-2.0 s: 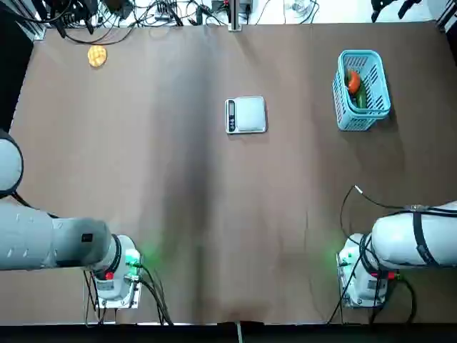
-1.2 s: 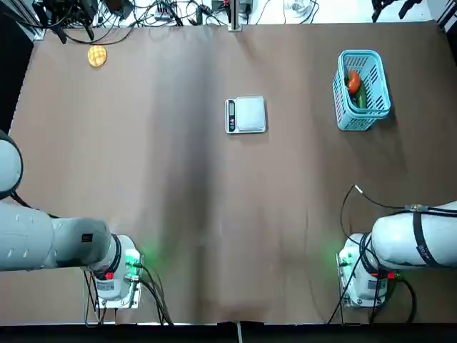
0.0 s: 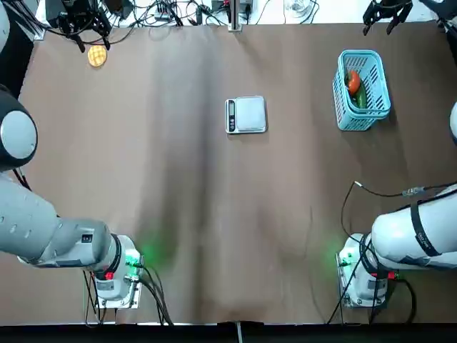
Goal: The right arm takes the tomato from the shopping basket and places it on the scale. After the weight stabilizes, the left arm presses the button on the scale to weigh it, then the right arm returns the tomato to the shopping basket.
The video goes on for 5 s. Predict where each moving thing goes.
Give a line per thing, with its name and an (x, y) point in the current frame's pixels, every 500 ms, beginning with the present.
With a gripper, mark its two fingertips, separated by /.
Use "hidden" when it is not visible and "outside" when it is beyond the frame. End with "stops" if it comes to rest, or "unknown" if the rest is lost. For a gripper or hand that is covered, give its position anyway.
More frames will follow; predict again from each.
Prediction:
left gripper: (83, 51)/(109, 49) (88, 52)/(114, 51) (94, 52)/(119, 52) (99, 52)/(123, 54) (102, 46)/(121, 55) (108, 47)/(118, 57) (116, 52)/(118, 58) (119, 54)/(122, 59) (122, 55)/(125, 60) (132, 56)/(136, 61) (146, 58)/(149, 62)
right gripper: (365, 34)/(388, 34) (361, 45)/(382, 45) (356, 56)/(376, 57) (352, 66)/(371, 67) (350, 72)/(368, 73) (348, 77)/(365, 77) (346, 80)/(362, 80) (346, 81)/(362, 80) (346, 82)/(361, 81) (346, 80)/(361, 77) (351, 72)/(366, 72)

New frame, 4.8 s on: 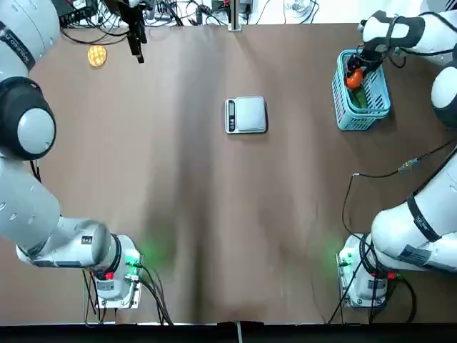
red tomato: (354, 79) (360, 71) (358, 60) (335, 57) (301, 64) (274, 75) (264, 89) (258, 100) (260, 103) stops
left gripper: (139, 58)/(141, 63) (158, 58)/(161, 62) (172, 60)/(175, 63) (180, 62)/(182, 64) (185, 63)/(187, 66) (193, 68)/(195, 71) (205, 79)/(208, 81) (214, 88)/(216, 90) stops
right gripper: (348, 75)/(363, 74) (354, 68)/(370, 67) (352, 57)/(368, 56) (329, 56)/(345, 52) (295, 63)/(310, 57) (269, 73)/(284, 69) (259, 85)/(274, 86) (253, 95)/(268, 98) (255, 99)/(269, 102) stops

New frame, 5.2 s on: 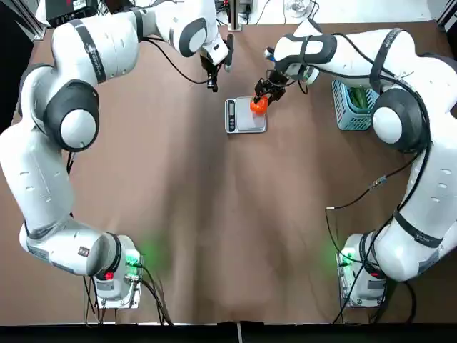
left gripper: (214, 89)/(216, 92) (214, 89)/(216, 92) (214, 89)/(216, 92) (214, 89)/(216, 92) (214, 89)/(216, 92) (214, 89)/(216, 92) (214, 89)/(216, 92) (214, 90)/(216, 93) (221, 100)/(223, 103) (225, 107)/(227, 110) (229, 108)/(232, 111)
right gripper: (255, 101)/(268, 104) (258, 99)/(271, 102) (257, 100)/(271, 103) (257, 100)/(271, 104) (256, 100)/(271, 104) (256, 99)/(271, 104) (258, 96)/(273, 100) (270, 70)/(285, 76) (317, 43)/(335, 43) (360, 27)/(383, 21) (373, 23)/(397, 20)

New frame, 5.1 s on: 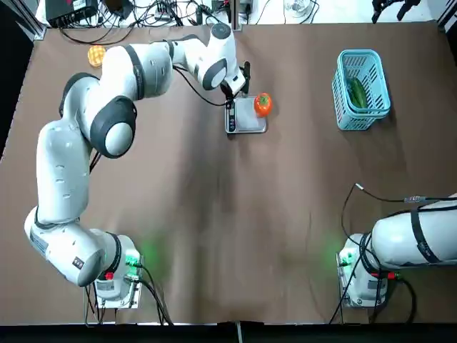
left gripper: (230, 108)/(232, 111) (230, 113)/(232, 116) (230, 116)/(232, 119) (230, 117)/(232, 120) (230, 119)/(232, 122) (230, 119)/(232, 122) (230, 119)/(233, 122) (227, 109)/(230, 112) (215, 78)/(217, 80) (183, 50)/(186, 53) (173, 51)/(175, 54)
right gripper: (374, 22)/(398, 20) (371, 23)/(397, 22) (370, 23)/(396, 23) (370, 23)/(395, 23) (369, 23)/(395, 23) (369, 23)/(395, 23) (370, 23)/(395, 23) (370, 24)/(396, 23) (364, 24)/(389, 24) (323, 29)/(344, 34) (291, 49)/(306, 60)

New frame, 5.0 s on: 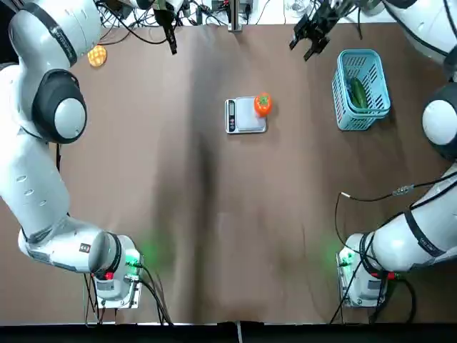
red tomato: (263, 104) (263, 104) (263, 104) (263, 104) (263, 104) (263, 104) (262, 105) (261, 105) (261, 101) (267, 89) (290, 74)
left gripper: (173, 51)/(175, 54) (149, 46)/(151, 49) (127, 38)/(131, 40) (105, 31)/(111, 31) (78, 27)/(91, 26) (51, 33)/(79, 28) (54, 36)/(84, 30) (59, 34)/(89, 30) stops
right gripper: (291, 49)/(306, 60) (281, 66)/(290, 79) (275, 78)/(282, 89) (270, 89)/(276, 99) (266, 97)/(271, 106) (266, 98)/(270, 107) (264, 99)/(269, 109) (262, 101)/(266, 109) (262, 96)/(266, 105) (267, 83)/(273, 92) (290, 69)/(298, 75)

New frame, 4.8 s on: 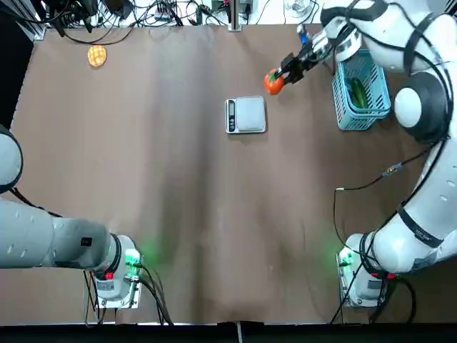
red tomato: (273, 81) (315, 64) (350, 51) (365, 50) (360, 63) (358, 73) (357, 75) (355, 78) (352, 80) stops
right gripper: (274, 75)/(281, 84) (314, 59)/(324, 63) (347, 47)/(359, 48) (361, 48)/(374, 47) (356, 60)/(369, 59) (354, 69)/(367, 67) (353, 71)/(367, 69) (353, 70)/(368, 68) (353, 69)/(369, 67) (371, 46)/(390, 42) (391, 19)/(414, 14)

